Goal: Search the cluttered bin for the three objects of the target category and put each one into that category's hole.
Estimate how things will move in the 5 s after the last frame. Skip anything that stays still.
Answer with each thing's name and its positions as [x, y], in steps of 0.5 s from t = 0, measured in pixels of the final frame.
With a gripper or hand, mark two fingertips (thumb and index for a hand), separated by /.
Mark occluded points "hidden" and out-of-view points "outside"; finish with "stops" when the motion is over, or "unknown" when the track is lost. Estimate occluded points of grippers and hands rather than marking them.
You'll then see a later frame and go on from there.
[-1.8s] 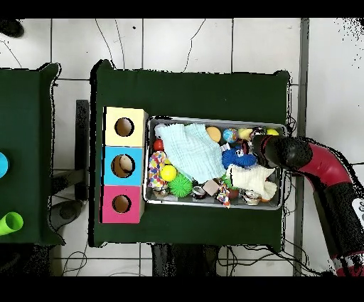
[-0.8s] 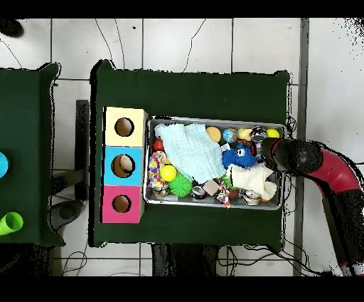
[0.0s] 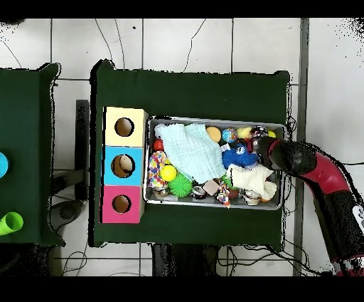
orange toy tiger: [251, 146] [252, 146] [252, 146] [252, 146] [252, 146] [250, 145] [248, 146] [244, 147] [237, 150] [224, 157] [219, 160]
blue spiky ball: [245, 156] [246, 154] [246, 154] [246, 154] [246, 154] [245, 155] [245, 157] [244, 159] [242, 158] [239, 147] [237, 148]
clear capsule ball: [259, 134] [260, 133] [260, 133] [260, 133] [260, 133] [260, 133] [260, 134] [258, 134] [247, 133] stops
gripper: [244, 141]/[252, 139] [246, 138]/[254, 138] [249, 138]/[252, 138] [250, 137]/[250, 137] [250, 138]/[250, 138] [248, 137]/[248, 137] [247, 137]/[247, 137] [245, 139]/[246, 139] [237, 144]/[237, 144] [224, 154]/[225, 154] [220, 159]/[220, 159]

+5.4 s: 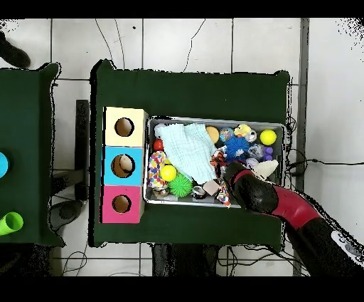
orange toy tiger: [218, 160] [218, 160] [216, 160] [214, 159] [210, 159] [202, 157] [193, 154] [183, 152] [171, 151] [158, 151] [148, 156]
blue spiky ball: [237, 148] [237, 148] [237, 148] [236, 148] [235, 147] [233, 147] [231, 146] [224, 150] [214, 156] [202, 160] [190, 167]
light blue cloth: [190, 151] [190, 151] [190, 151] [190, 151] [190, 151] [190, 151] [190, 151] [190, 150] [189, 149] [186, 149] [183, 146]
gripper: [220, 158]/[220, 158] [220, 158]/[221, 158] [218, 156]/[219, 156] [216, 157]/[216, 157] [212, 157]/[212, 157] [204, 154]/[204, 154] [194, 151]/[194, 151] [187, 151]/[187, 151] [175, 152]/[175, 152] [161, 152]/[161, 152] [152, 153]/[152, 153]

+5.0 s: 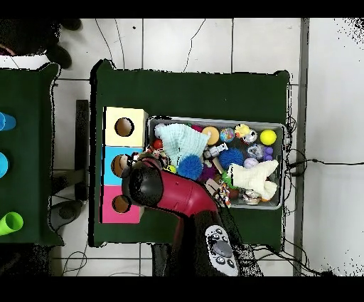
orange toy tiger: [148, 156] [148, 156] [150, 163] [154, 169] [154, 172] [147, 176] hidden hidden hidden hidden hidden
blue spiky ball: [190, 167] [188, 168] [188, 169] [189, 169] [188, 170] [185, 172] hidden hidden hidden hidden hidden
gripper: [149, 153]/[150, 153] [150, 154]/[150, 154] [154, 160]/[154, 160] [156, 166]/[157, 166] [153, 170]/[153, 170] [145, 172]/[145, 172] [131, 182]/[131, 182] [129, 190]/[130, 190] [131, 193]/[131, 193] stops

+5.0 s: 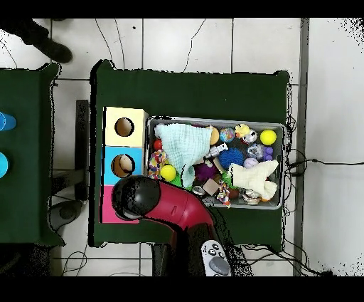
human hand: outside outside [31, 24]/[40, 29] outside outside [22, 20]/[29, 22] outside outside outside outside outside
gripper: [130, 193]/[131, 193] [128, 197]/[128, 197] [120, 196]/[132, 198] [117, 193]/[129, 196] [115, 191]/[127, 195] [107, 197]/[120, 200] [107, 197]/[120, 199] [117, 189]/[129, 192] [123, 189]/[134, 192] [125, 191]/[136, 194] [125, 191]/[136, 194]

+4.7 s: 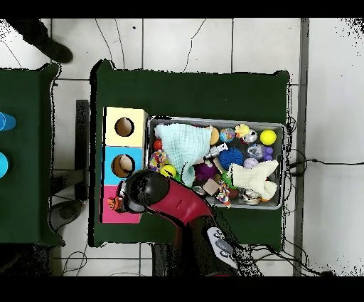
gripper: [125, 191]/[136, 194] [125, 191]/[136, 194] [112, 196]/[124, 199] [90, 214]/[104, 215] [90, 217]/[103, 219] [98, 215]/[110, 218] [104, 213]/[115, 216] [104, 213]/[115, 216] [104, 212]/[115, 215] stops

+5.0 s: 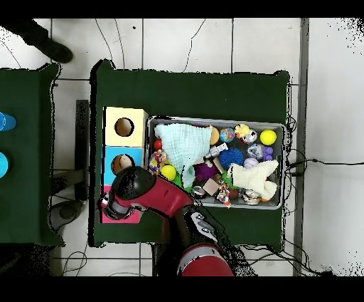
orange toy tiger: hidden hidden [122, 203] [122, 203] [122, 203] [122, 203] [122, 202] [122, 202] [122, 199] [126, 193] [143, 185]
human hand: outside outside outside outside [45, 34]/[55, 43] outside outside outside [5, 101]/[10, 117] outside outside
gripper: [105, 210]/[116, 215] [105, 212]/[116, 214] [105, 213]/[117, 213] [106, 211]/[117, 213] [106, 210]/[117, 212] [107, 209]/[119, 211] [110, 204]/[122, 205] [110, 203]/[122, 204] [111, 203]/[123, 204] [117, 197]/[129, 198] [134, 173]/[147, 175]

